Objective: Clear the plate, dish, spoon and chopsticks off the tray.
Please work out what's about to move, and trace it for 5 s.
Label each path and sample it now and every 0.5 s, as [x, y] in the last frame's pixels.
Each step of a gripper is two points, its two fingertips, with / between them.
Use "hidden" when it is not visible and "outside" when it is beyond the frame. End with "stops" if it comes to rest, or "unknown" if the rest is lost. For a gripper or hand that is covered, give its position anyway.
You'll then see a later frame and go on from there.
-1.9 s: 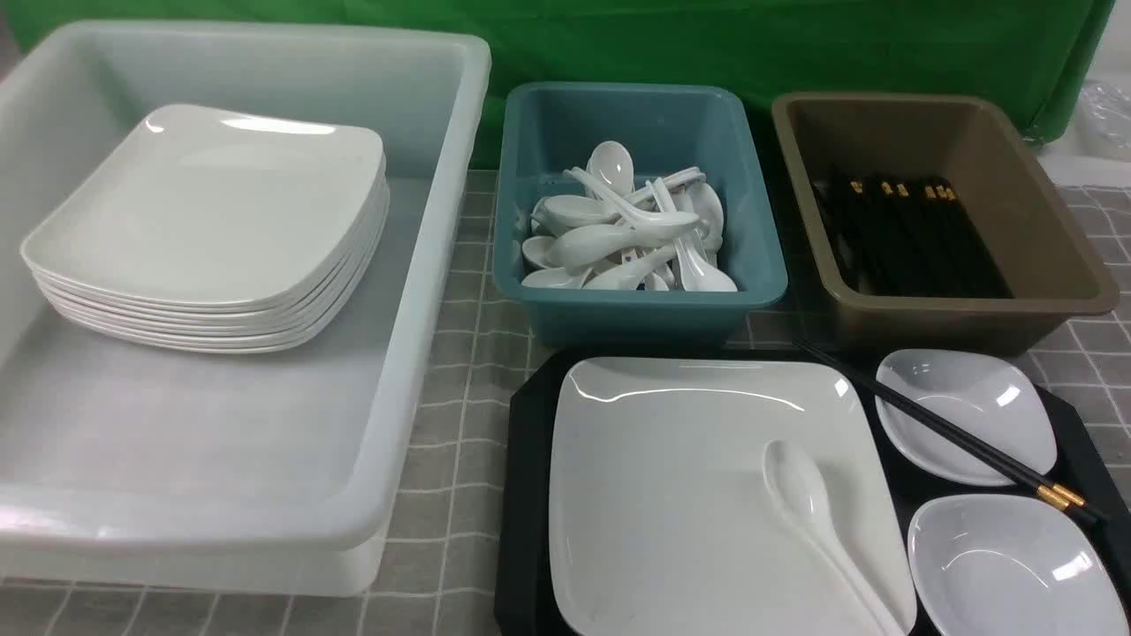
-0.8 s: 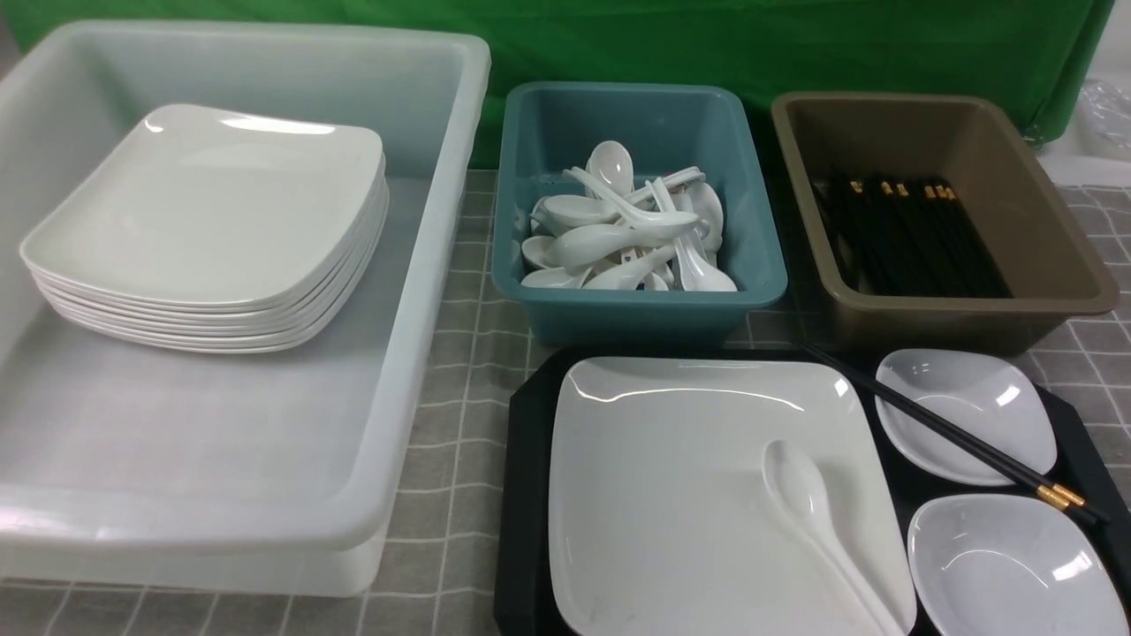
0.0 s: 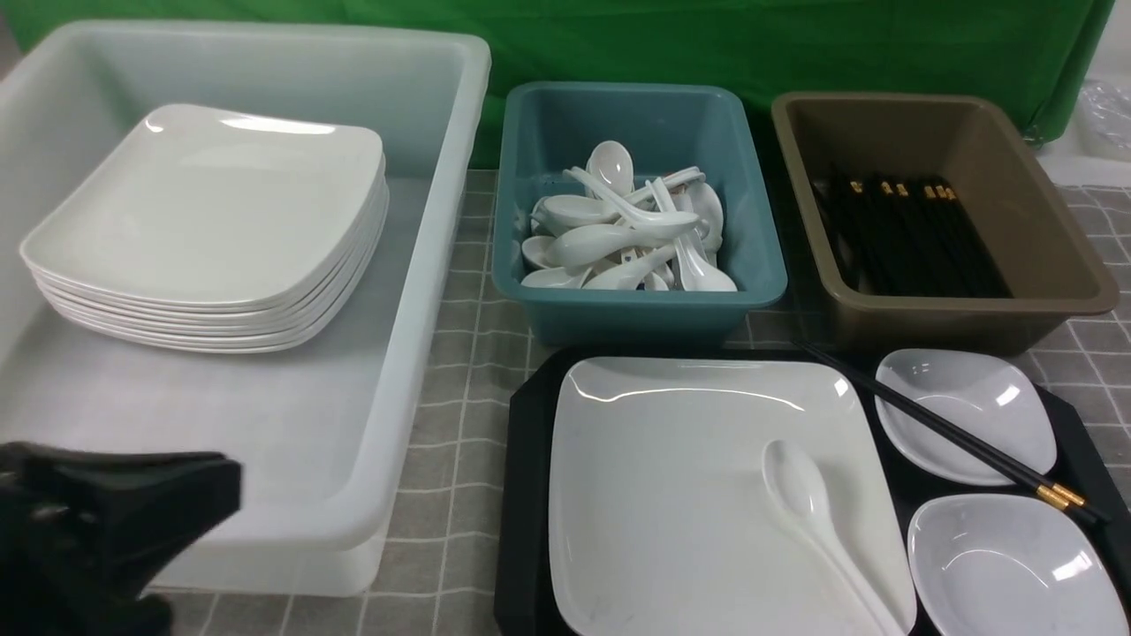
black chopsticks with gold bands: [956, 435] [956, 435] [956, 435] [956, 435] [956, 435] [966, 436] [967, 405] [934, 203] [891, 224] [873, 233] [873, 233]
robot's left gripper: [214, 482]/[215, 483] [384, 376]/[385, 376] [337, 393]/[338, 394] [334, 365]/[335, 366] [278, 356]/[279, 357] [277, 349]/[277, 350] [272, 317]/[273, 318] [240, 184]/[241, 185] [239, 181]/[240, 182] [265, 254]/[266, 255] [270, 275]/[271, 276]
robot's right gripper: outside outside outside [1010, 479]/[1041, 462] [957, 441]/[1009, 414] [943, 464]/[980, 441] [990, 459]/[998, 448] [930, 183]/[945, 179] [907, 149]/[940, 156] [944, 201]/[970, 198] [976, 616]/[1038, 565]

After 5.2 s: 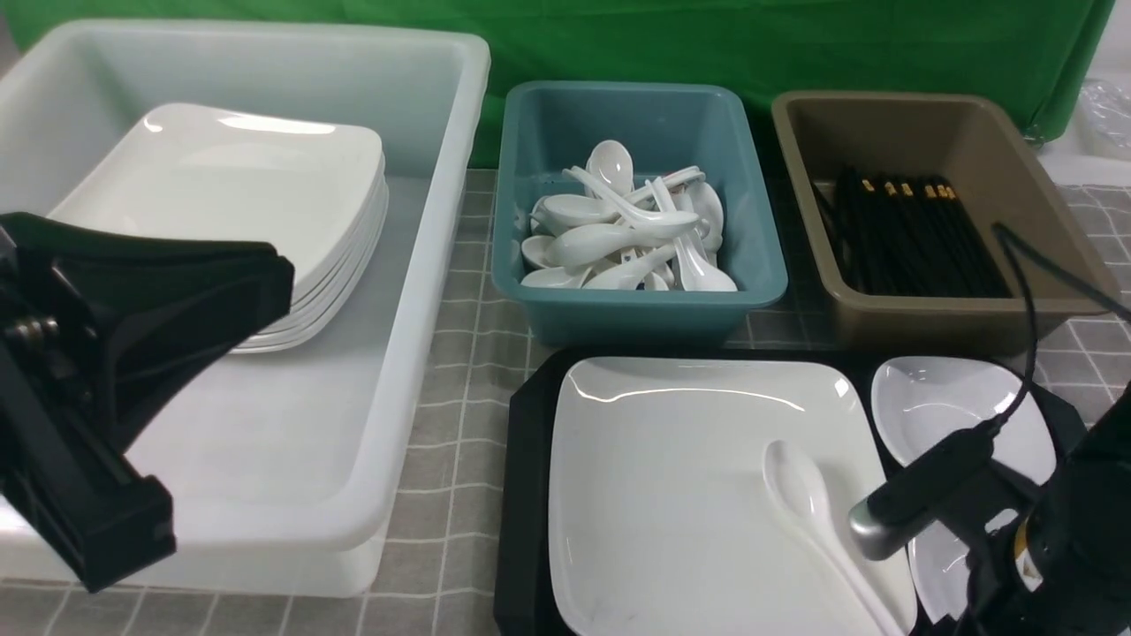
small white dish: [1016, 572] [1028, 570] [838, 472] [345, 230] [246, 344] [253, 366] [251, 409] [269, 442] [254, 458] [265, 451] [271, 450]
robot's left gripper: [270, 275]/[271, 276] [270, 277]/[271, 278] [204, 279]/[205, 280] outside outside outside outside outside [12, 348]/[13, 349] [14, 334]/[15, 335] [13, 333]/[14, 334]
robot's right gripper: outside/[1029, 628] outside/[986, 618] [1010, 554]/[1018, 547] [306, 290]/[313, 278] [219, 406]/[223, 396] [220, 422]/[225, 413] [220, 468]/[249, 409] [245, 223]/[273, 191] [1001, 429]/[1027, 405] [943, 507]/[976, 456] [951, 484]/[959, 463]

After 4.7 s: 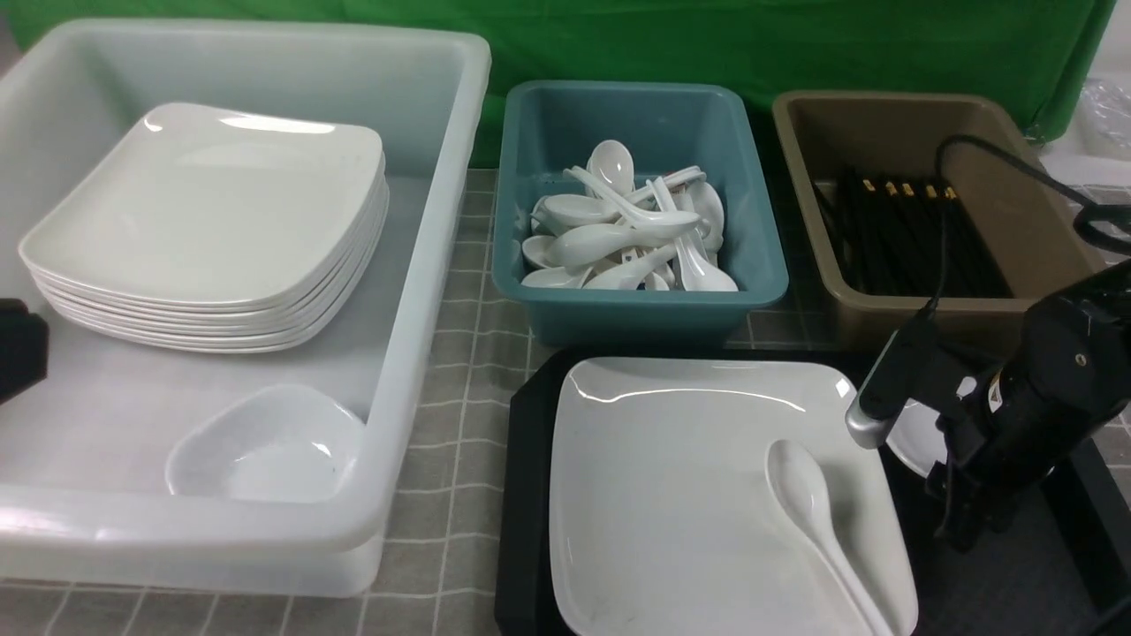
small white dish: [963, 424] [991, 433] [488, 308] [200, 291] [262, 348] [262, 400] [262, 442] stops
white soup spoon: [825, 532] [829, 528] [829, 528] hidden hidden hidden hidden hidden [829, 528] [806, 459] [769, 343]
robot's left gripper: [14, 334]/[15, 335] [13, 333]/[14, 334] outside outside outside outside outside [7, 404]/[8, 404] [346, 369]/[346, 370] [363, 364]/[363, 364] [358, 353]/[358, 354]
robot's right gripper: [947, 513]/[970, 465] [963, 471]/[968, 463] [538, 219]/[546, 209] [163, 358]/[168, 348] [235, 395]/[240, 387] [243, 471]/[260, 441] [191, 393]/[257, 319] [620, 261]/[625, 256] [851, 570]/[911, 541] [811, 565]/[867, 549] [812, 542]/[838, 531]

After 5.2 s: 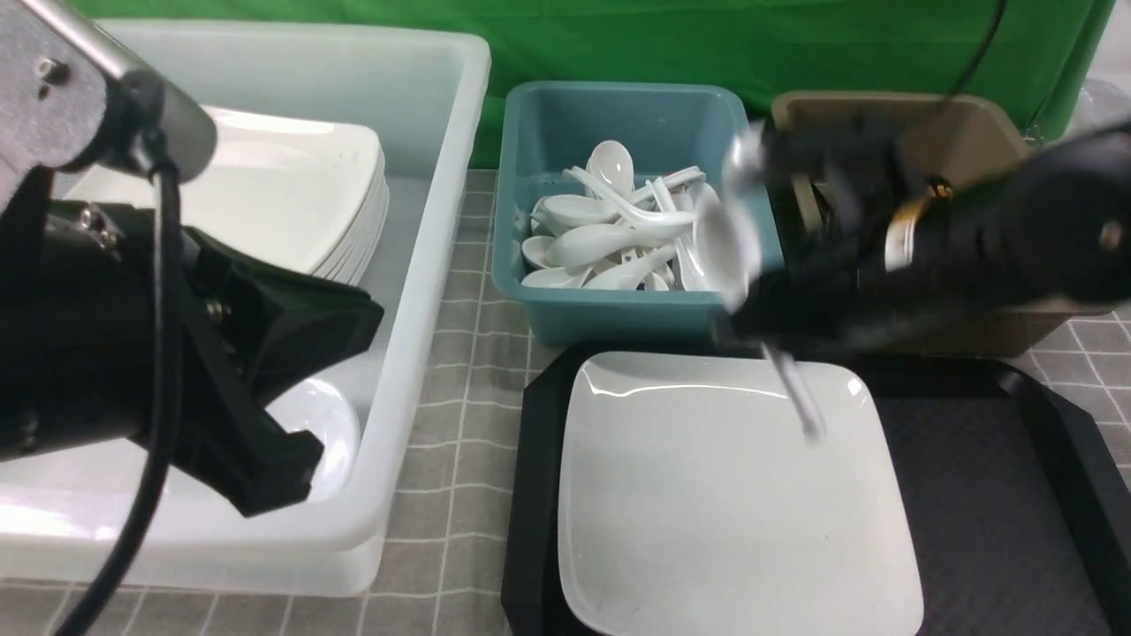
white soup spoon: [756, 304] [681, 131] [651, 195] [643, 212] stops
large white square plate: [737, 498] [737, 498] [737, 498] [737, 498] [737, 498] [745, 488] [760, 509] [777, 540] [758, 457] [481, 108] [273, 160]
robot's left gripper: [357, 317]/[358, 317] [368, 320]/[369, 321] [598, 566]/[598, 567] [633, 590]/outside [641, 594]/outside [649, 607]/outside [694, 622]/[692, 633] [711, 616]/[709, 622] [700, 559]/[699, 565] [431, 158]/[433, 165] [245, 209]/[247, 213]
robot's right gripper: [739, 335]/[765, 326] [648, 176]/[710, 169] [908, 261]/[917, 256] outside outside outside outside outside outside outside outside

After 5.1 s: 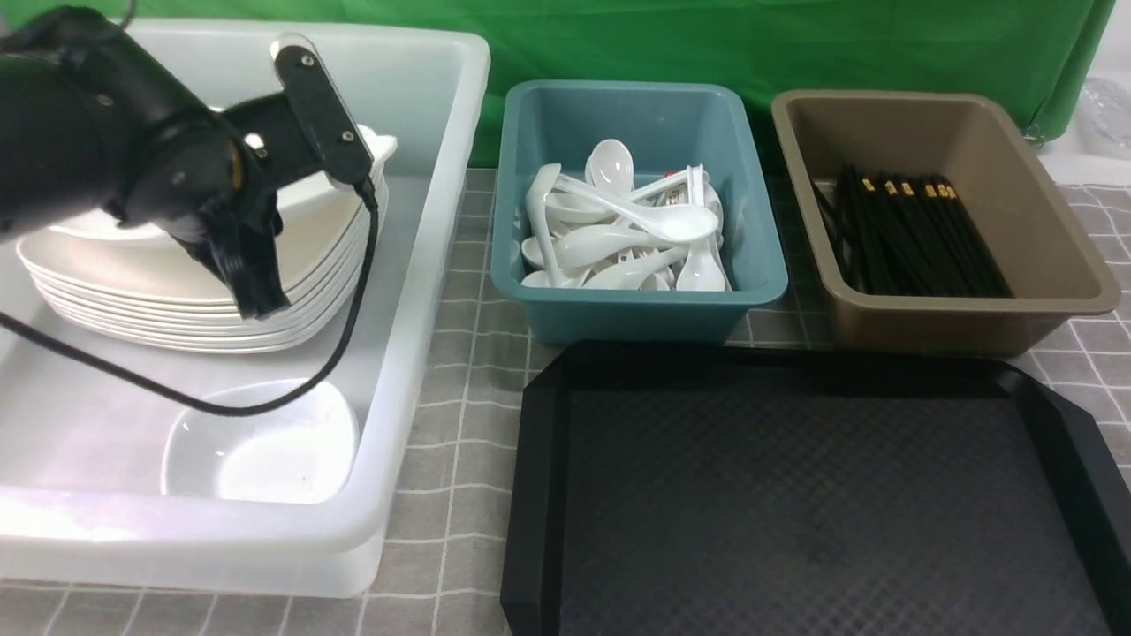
large white square plate: [219, 182] [208, 191] stops
robot's left gripper: [246, 221]/[248, 225] [274, 235]/[279, 242] [269, 193]/[321, 254] [367, 172]/[393, 191] [255, 288]/[257, 290] [302, 443]/[304, 445] [308, 484]/[310, 486] [308, 486]/[310, 488] [308, 486]/[310, 488] [263, 446]/[265, 447] outside

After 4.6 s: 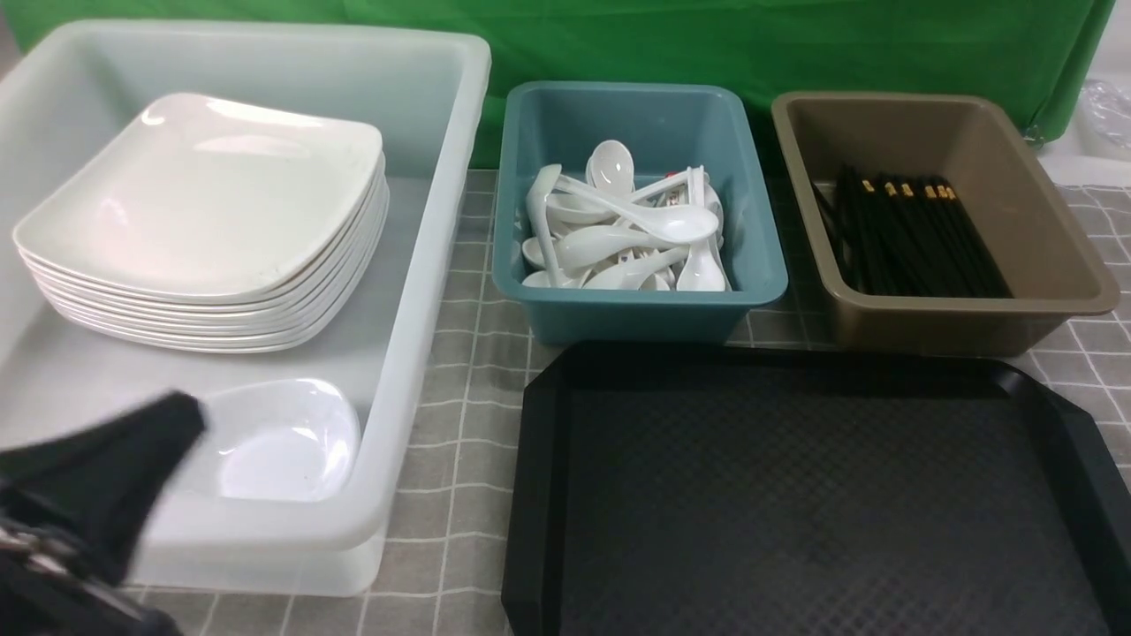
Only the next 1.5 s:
robot's left gripper: [200, 417]/[202, 418] outside/[1, 568] stops

